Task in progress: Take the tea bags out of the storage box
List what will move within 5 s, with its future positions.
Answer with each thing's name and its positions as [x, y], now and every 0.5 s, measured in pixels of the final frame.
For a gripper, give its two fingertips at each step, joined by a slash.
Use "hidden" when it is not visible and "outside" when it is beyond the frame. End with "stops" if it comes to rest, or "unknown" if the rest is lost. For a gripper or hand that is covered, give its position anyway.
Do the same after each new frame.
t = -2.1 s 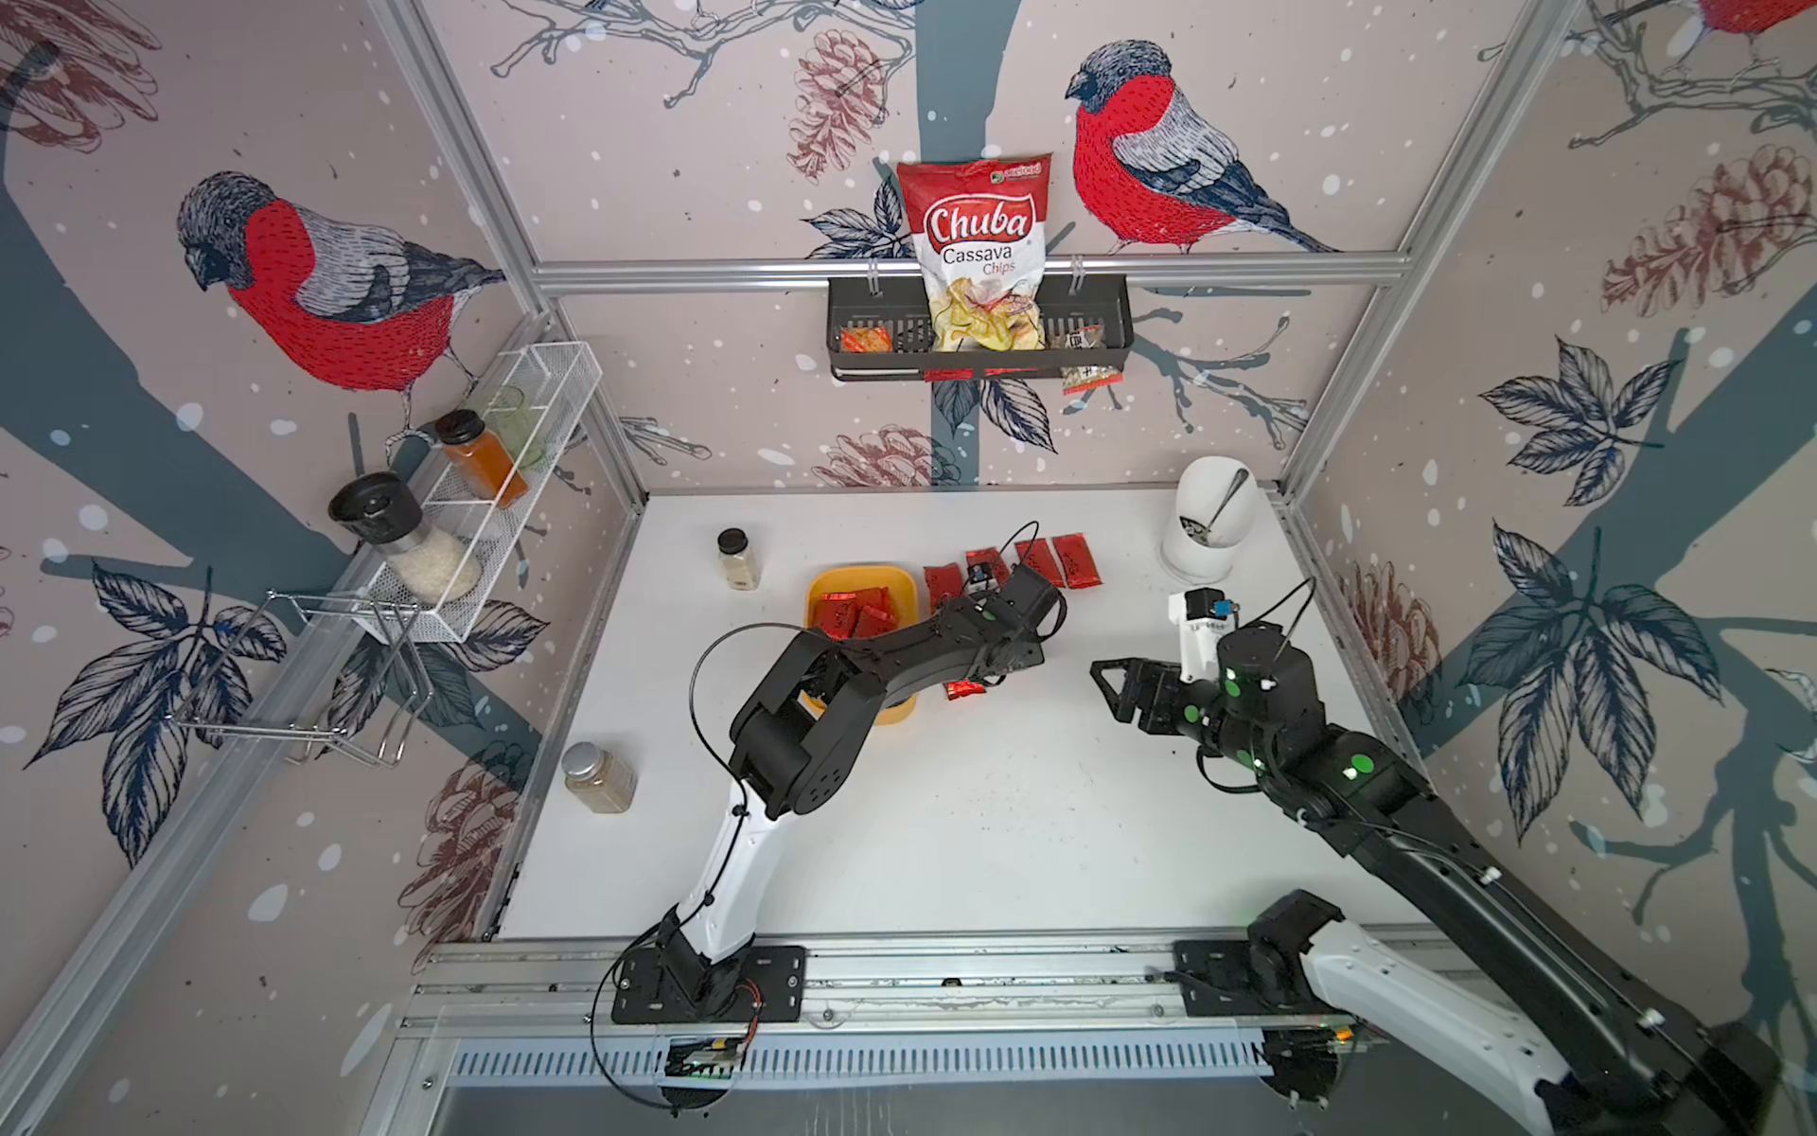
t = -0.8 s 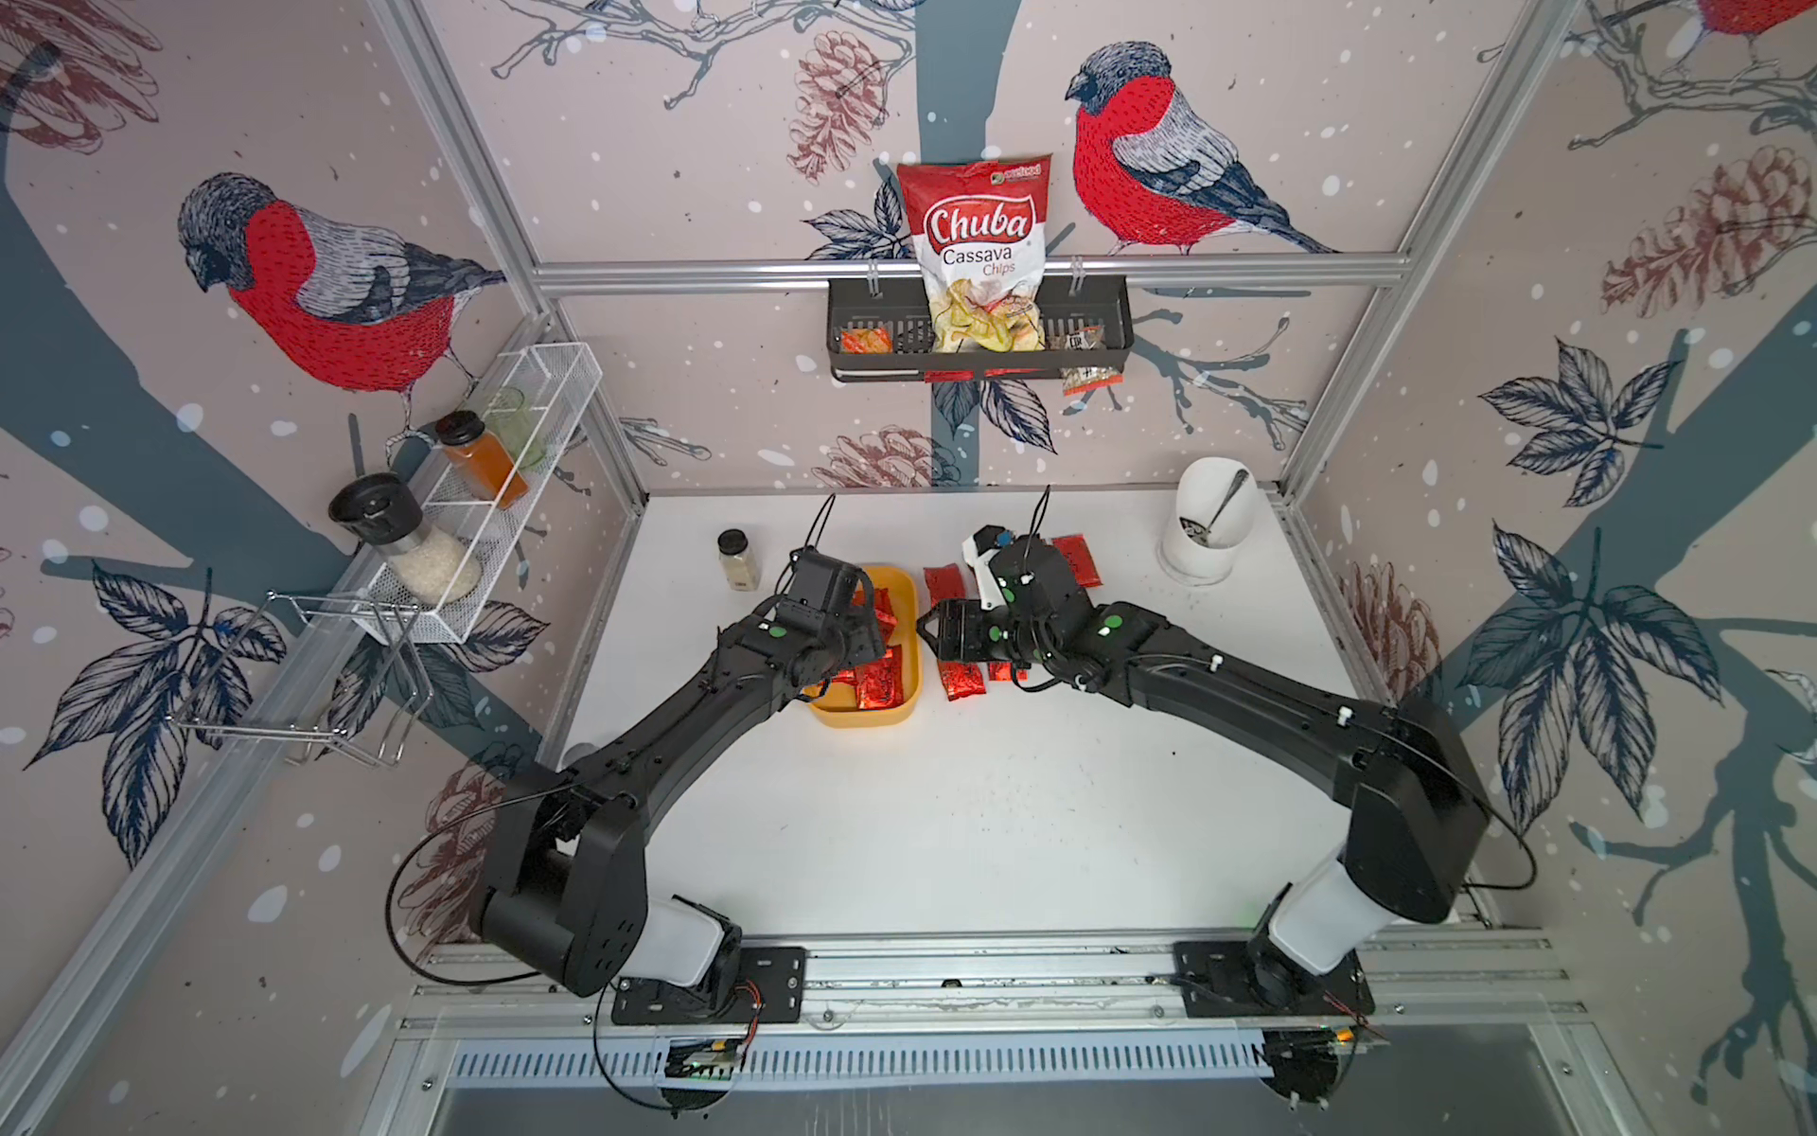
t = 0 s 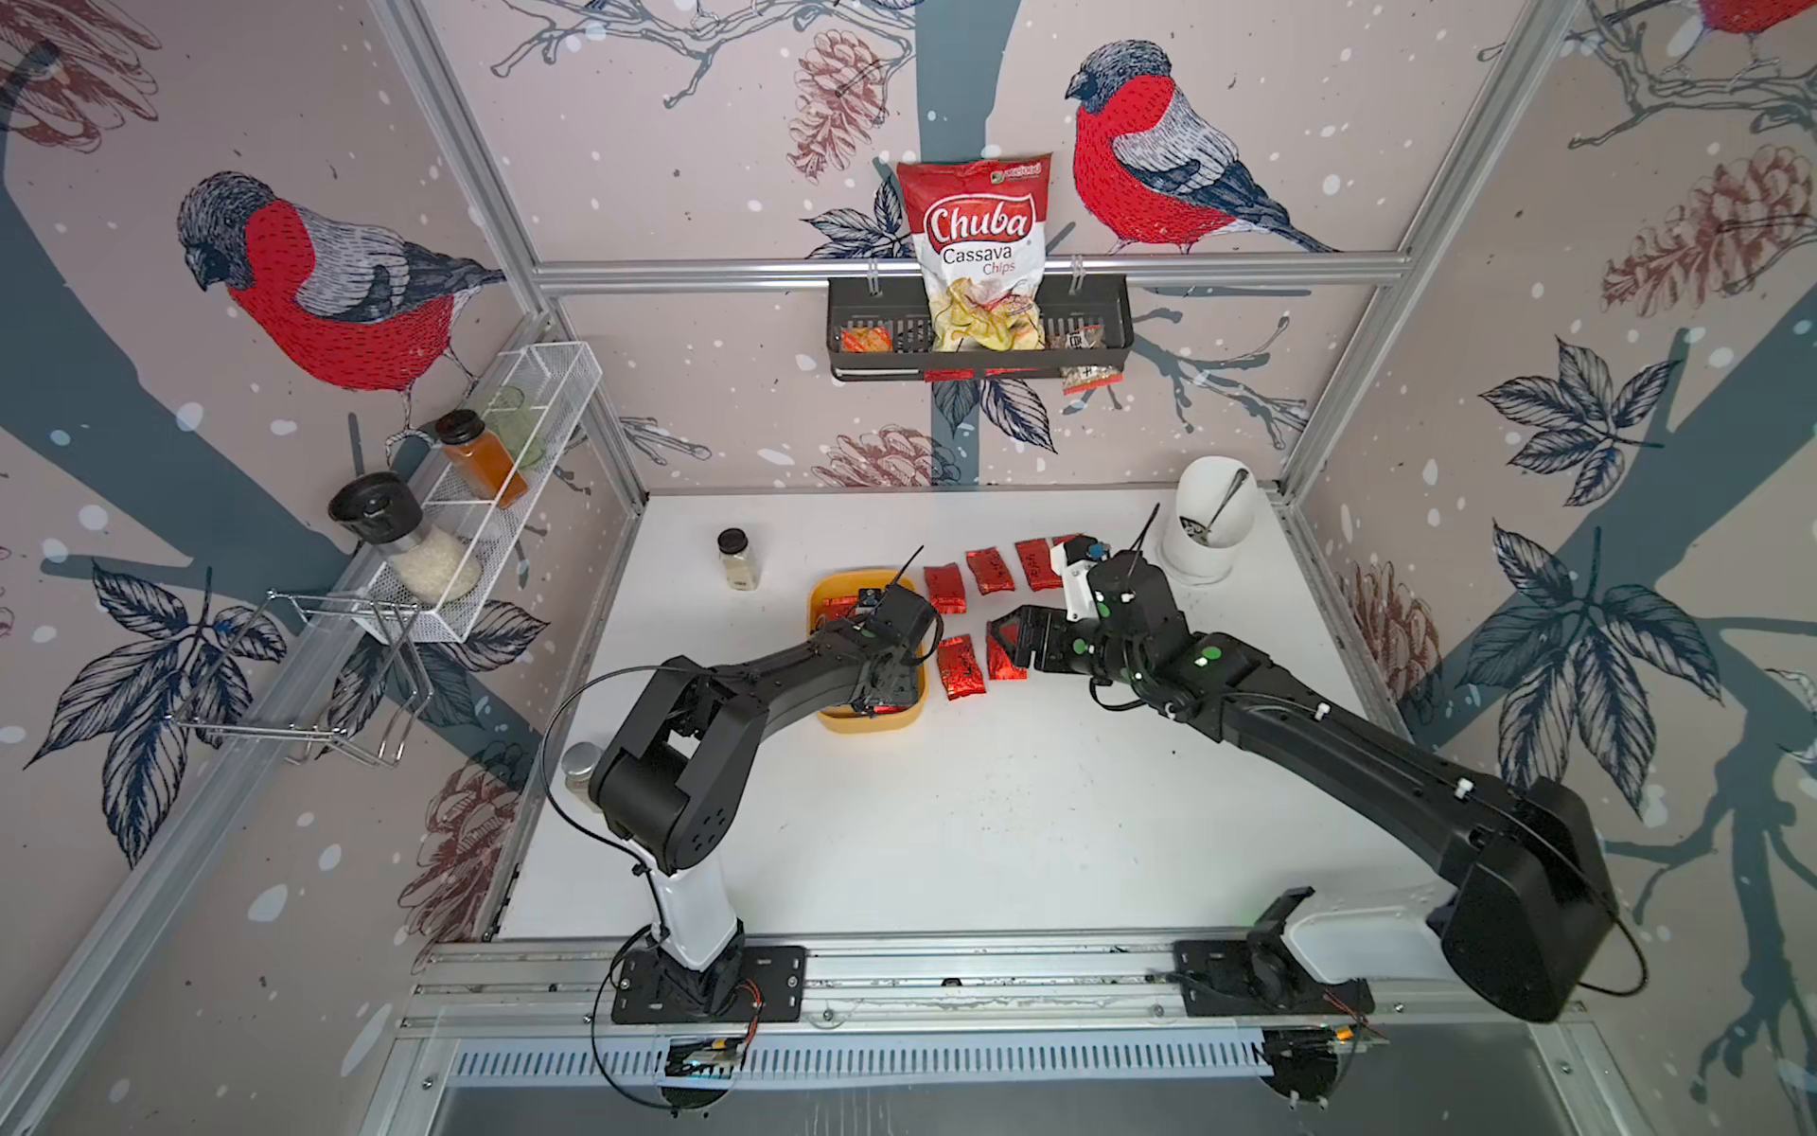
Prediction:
red tea bag: [872, 684] [874, 680] [896, 655] [1018, 626] [1056, 639] stops
robot's left gripper: [844, 683]/[896, 682] [857, 677]/[894, 675] [869, 628]/[909, 624] [1000, 603]/[1039, 602] [1045, 627]/[1081, 626] [1037, 635]/[1082, 633] [1013, 574]/[1061, 573] [814, 629]/[861, 612] [762, 689]/[805, 663] stops
robot's right gripper: [993, 628]/[1038, 632] [999, 630]/[1044, 635] [1018, 616]/[1062, 622] [1101, 609]/[1147, 618] [1114, 643]/[1160, 652] [1116, 644]/[1162, 654] [1089, 634]/[1130, 642] [942, 608]/[976, 611] [850, 597]/[875, 601] [839, 615]/[861, 620] [839, 621]/[850, 624]

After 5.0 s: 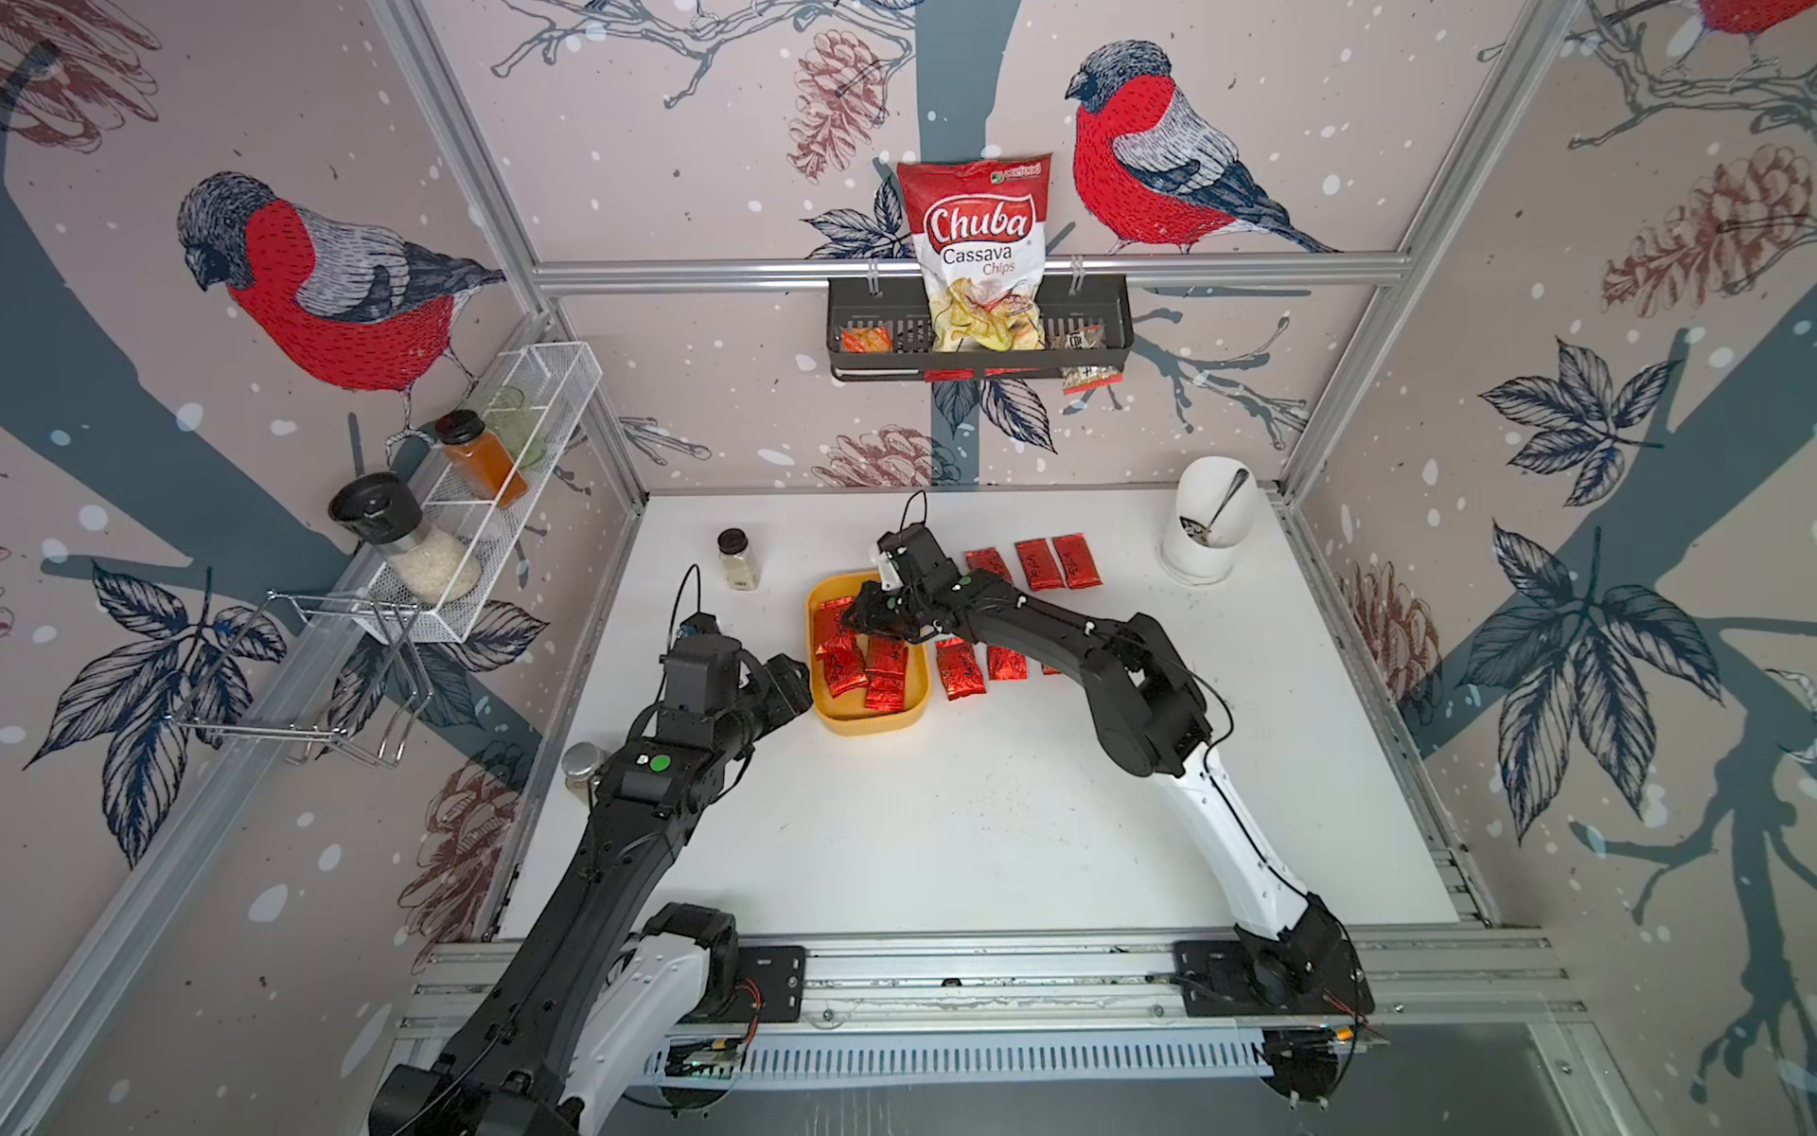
red tea bag: [832, 628] [843, 605] [1004, 598] [1093, 624] [1107, 633] [1107, 633] [1107, 633] [1107, 633] [1107, 633] hidden [1107, 633]
red tea bag: [886, 656] [886, 653] [886, 653] [886, 653] [886, 653] [886, 653] [886, 653] [886, 653] [889, 650] [890, 625] [957, 649]
robot's left gripper: [760, 696]/[804, 669] [760, 696]/[805, 670] [790, 695]/[832, 673] [818, 690]/[859, 671] [819, 696]/[861, 677] [823, 666]/[868, 653] [851, 638]/[884, 633] [860, 644]/[886, 642] [876, 649]/[878, 649] [873, 619]/[874, 619] [935, 633]/[936, 633]
robot's right gripper: [839, 621]/[850, 624] [848, 601]/[850, 602] [1000, 581]/[1002, 582] [1115, 621]/[1117, 622] [1113, 627]/[1116, 628] [1109, 607]/[1144, 610] [1051, 612]/[1089, 608] [977, 659]/[1014, 648] [977, 661]/[1013, 650] [986, 657]/[1021, 648] [1080, 607]/[1117, 608]

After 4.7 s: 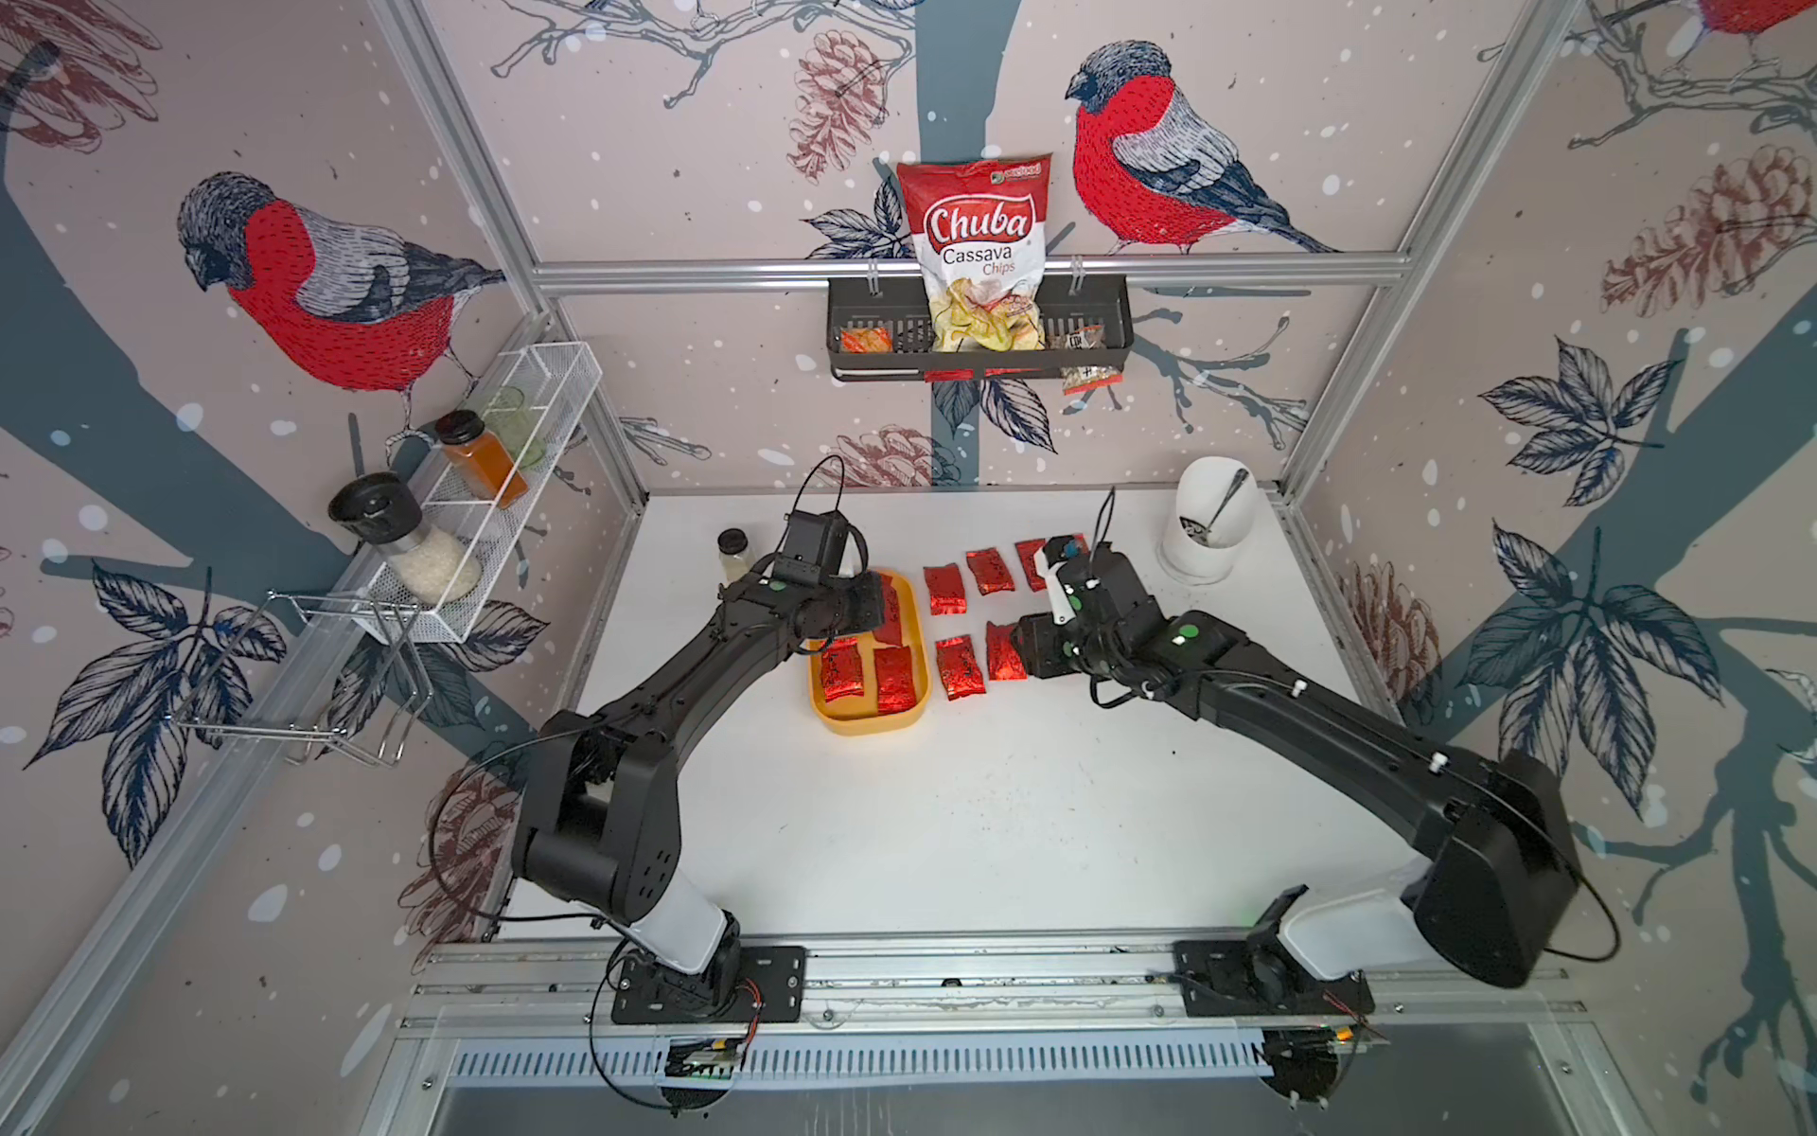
red tea bag: [889, 611] [1006, 674] [1117, 729] [1144, 747] [1143, 747] [1141, 747] [1141, 747] hidden hidden [1141, 747] [1141, 747]
red tea bag: [840, 667] hidden [840, 667] [840, 667] [840, 667] [840, 667] [840, 667] [840, 669] [839, 664] [878, 645] [994, 686]
robot's left gripper: [875, 606]/[877, 606] [997, 682]/[999, 682] [1111, 724]/[1113, 724] [1132, 744]/[1133, 744] [1090, 719]/[1125, 713] [877, 678]/[914, 661] [762, 703]/[794, 675] [772, 708]/[803, 682] [773, 703]/[804, 677] [773, 690]/[804, 665] [827, 710]/[861, 691]
robot's right gripper: [1011, 637]/[1047, 632] [1117, 602]/[1155, 605] [1146, 632]/[1183, 635] [1147, 642]/[1185, 645] [1119, 636]/[1159, 640] [996, 607]/[1031, 611] [851, 605]/[880, 605] [841, 650]/[865, 650] [844, 659]/[848, 659] [857, 608]/[859, 608] [1027, 682]/[1029, 682]

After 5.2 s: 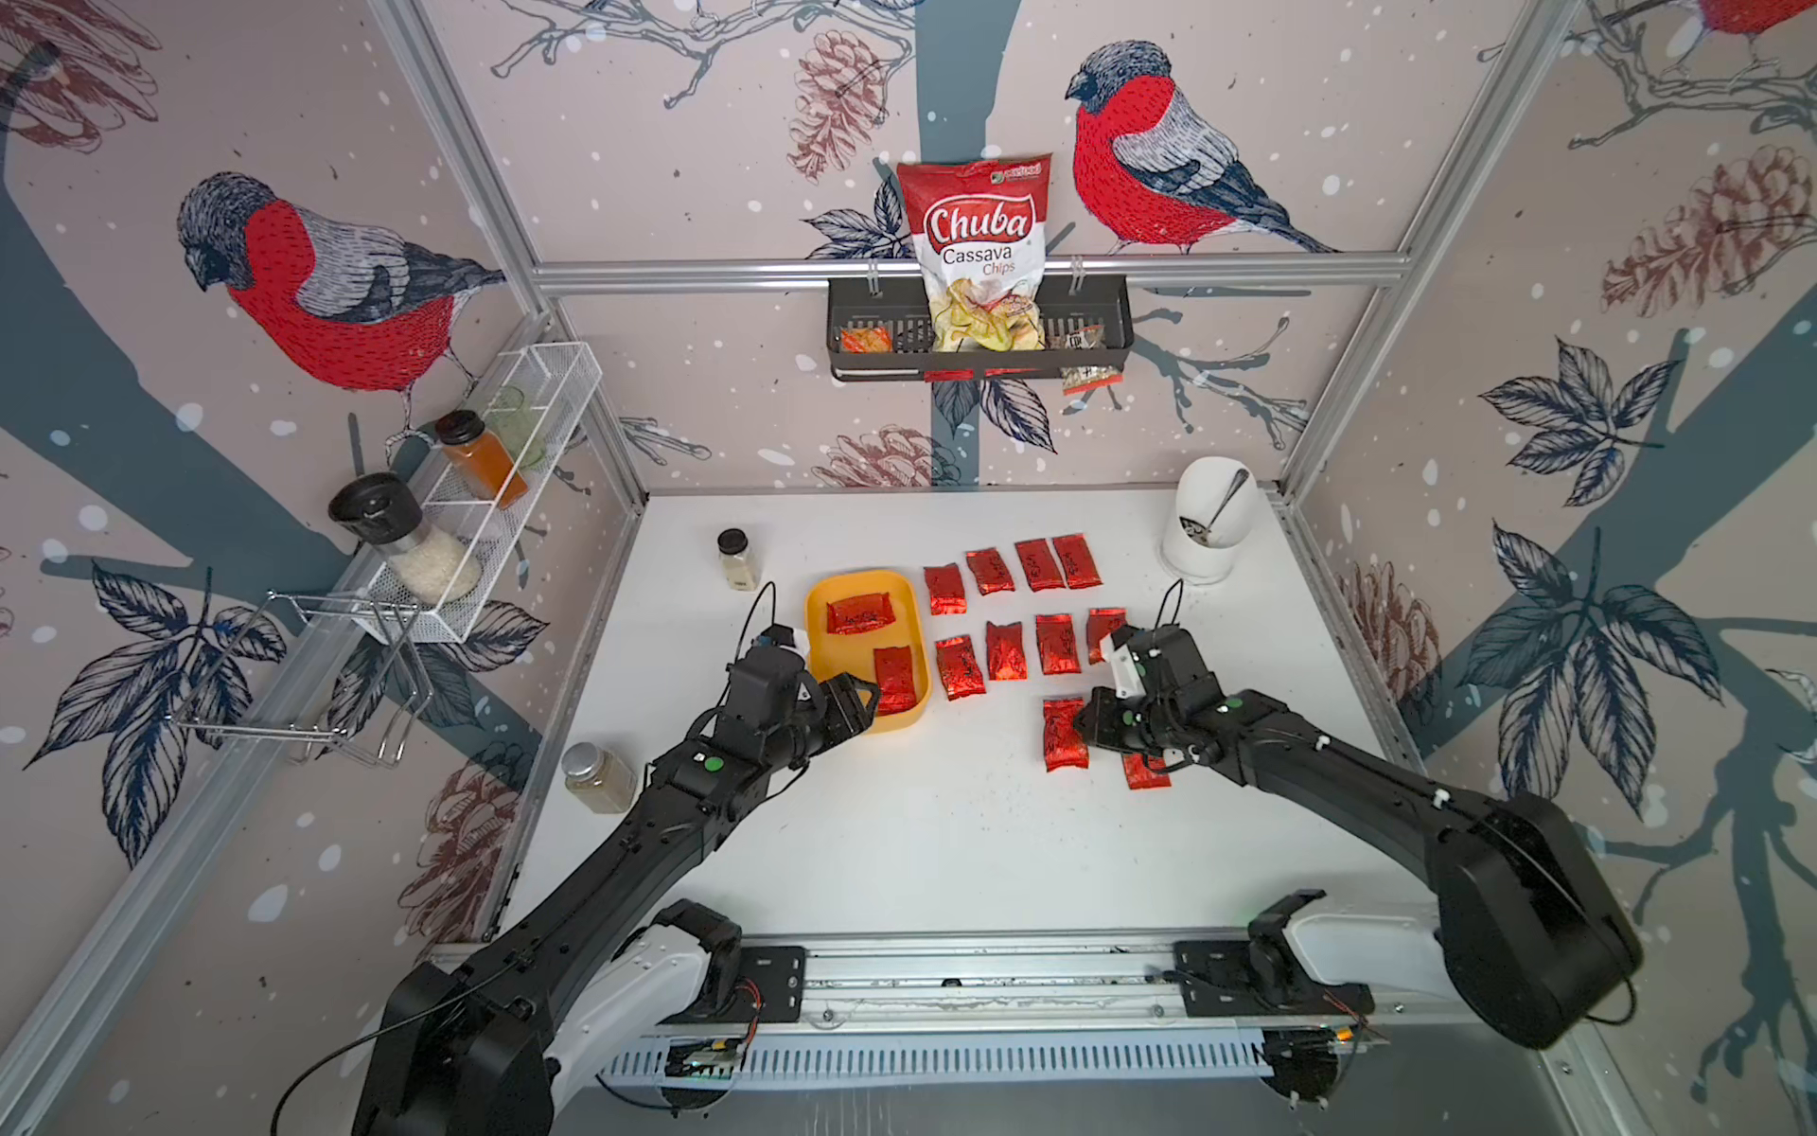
red tea bag: [894, 679] [894, 679] [894, 679] [894, 679] [898, 675] [896, 645] [943, 681] [1011, 751] [1027, 754] stops
robot's left gripper: [844, 709]/[877, 690] [843, 708]/[878, 689] [850, 645]/[888, 631] [859, 682]/[892, 673] [887, 684]/[890, 683] [878, 648]/[880, 647] [923, 685]/[924, 684] [998, 763]/[1000, 763] [1006, 754]/[1036, 750] [888, 684]/[918, 671] [789, 703]/[815, 683]
robot's right gripper: [1074, 722]/[1076, 722] [1089, 726]/[1099, 729] [1058, 665]/[1092, 670] [1012, 669]/[1047, 670] [1013, 671]/[1048, 672] [1017, 668]/[1051, 669] [1042, 651]/[1077, 653] [1083, 670]/[1119, 673] [1082, 674]/[1119, 677] [985, 621]/[1019, 623] [860, 587]/[890, 587]

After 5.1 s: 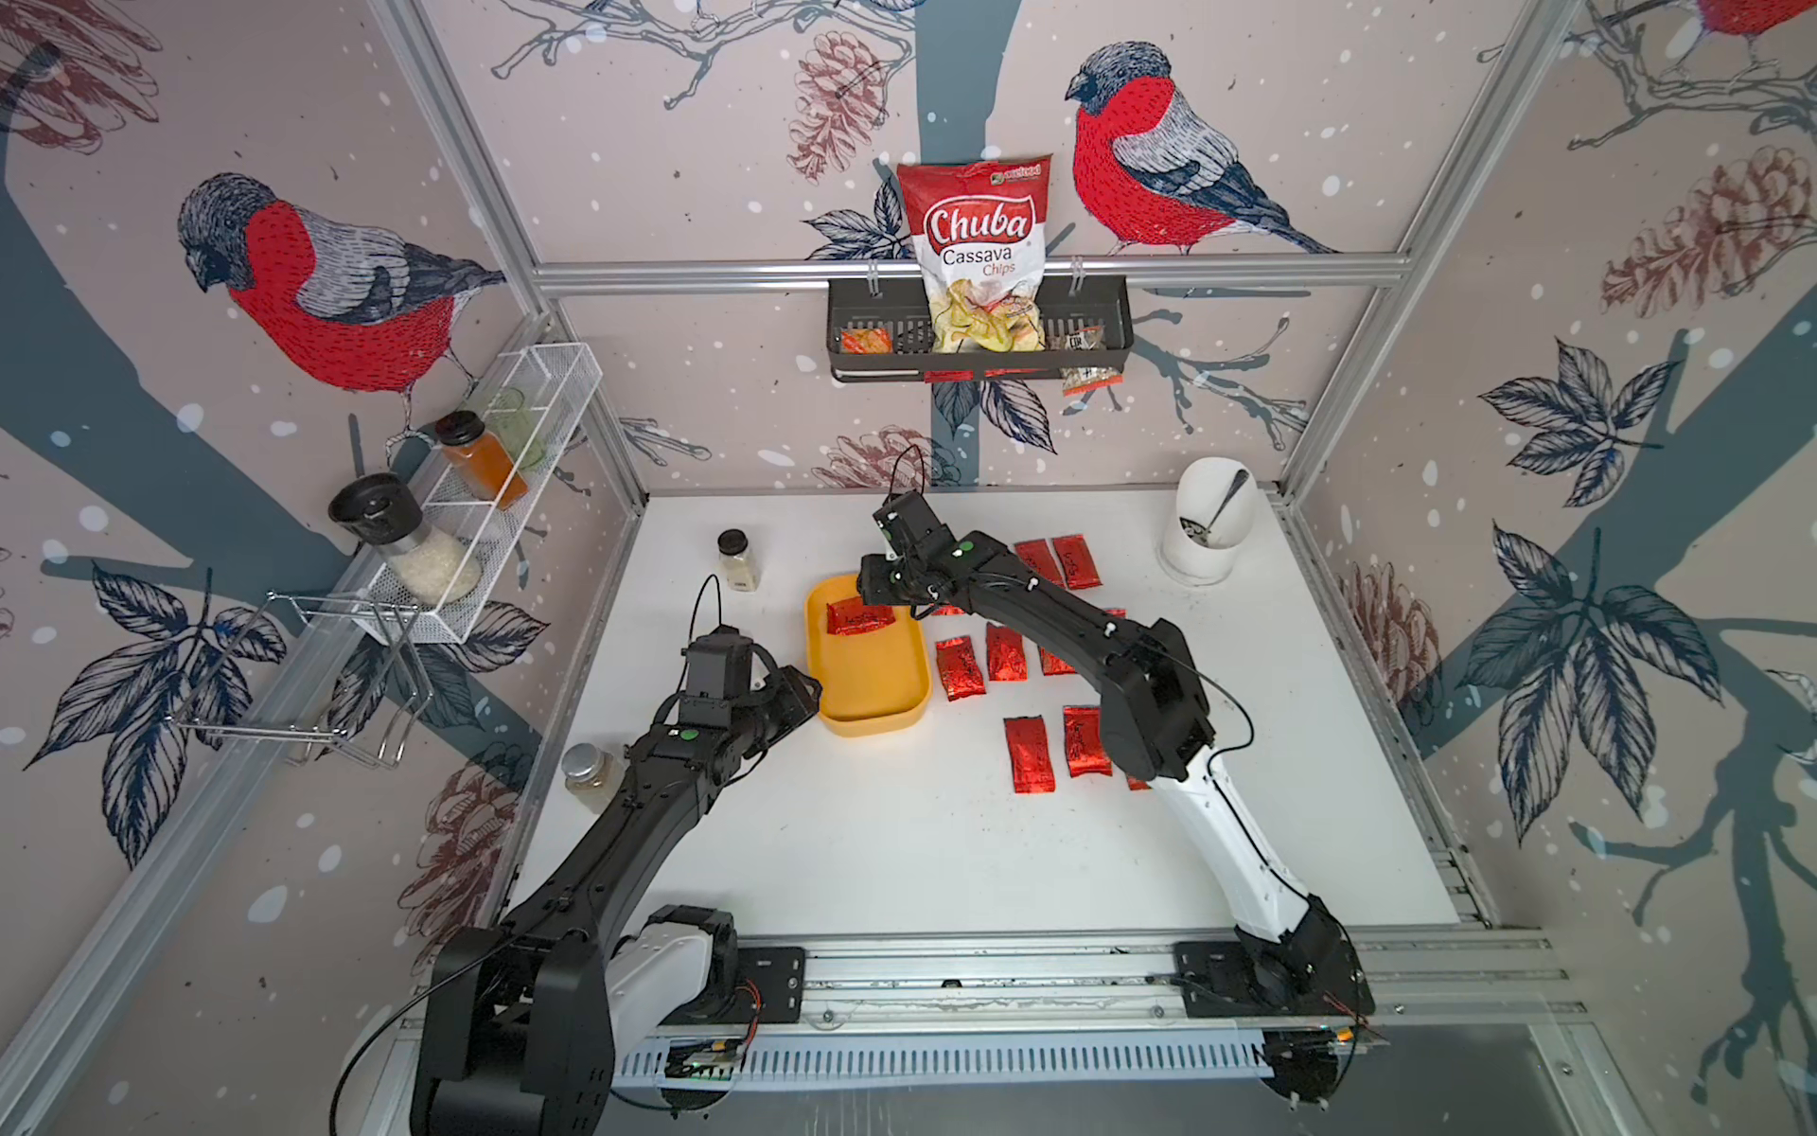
red tea bag: [857, 611] [875, 608] [866, 613] [868, 617] [871, 619] [870, 622] [869, 625] [866, 636] [868, 638] [856, 641] [843, 646]
robot's right gripper: [856, 584]/[886, 584] [858, 607]/[892, 606] [840, 624]/[873, 623] [822, 620]/[862, 616] [852, 616]/[892, 605] [846, 622]/[885, 611] [833, 645]/[872, 634] [860, 637]/[897, 631] [869, 632]/[909, 631] [868, 635]/[889, 636] [865, 632]/[867, 632]

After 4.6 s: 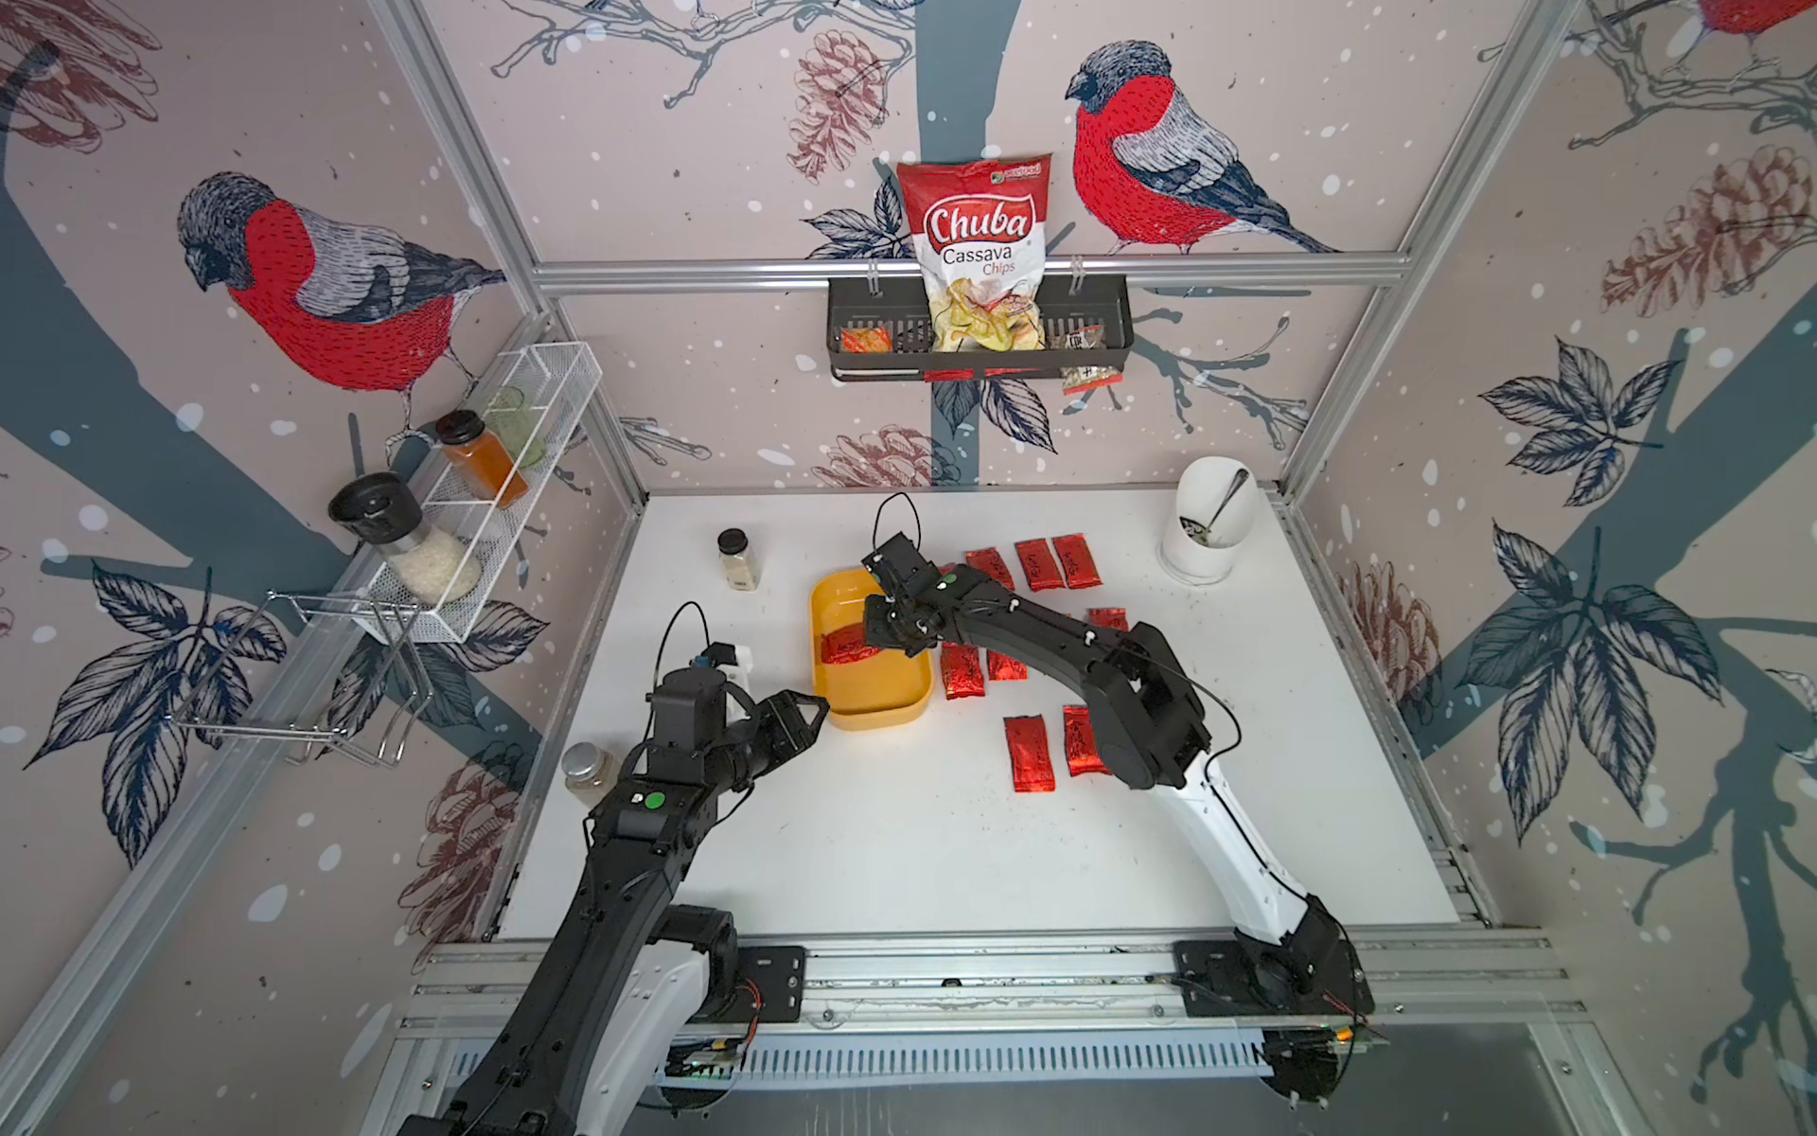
red tea bag: [852, 642] [840, 648] [857, 596] [951, 741] [953, 800] [947, 789] [945, 792] hidden hidden hidden hidden
robot's left gripper: [799, 721]/[826, 703] [799, 720]/[825, 703] [794, 679]/[821, 662] [790, 658]/[819, 641] [798, 676]/[826, 660] [795, 678]/[823, 661] [761, 663]/[793, 644] [763, 672]/[795, 652] [765, 678]/[797, 659] [770, 688]/[801, 668] [765, 657]/[800, 634]
robot's right gripper: [869, 632]/[882, 633] [863, 631]/[865, 631] [884, 582]/[887, 582] [970, 716]/[972, 715] [967, 771]/[969, 770] [937, 751]/[967, 734] [879, 773]/[885, 770] [899, 794]/[904, 791] [916, 801]/[922, 798] [926, 773]/[933, 770] [913, 725]/[947, 716]

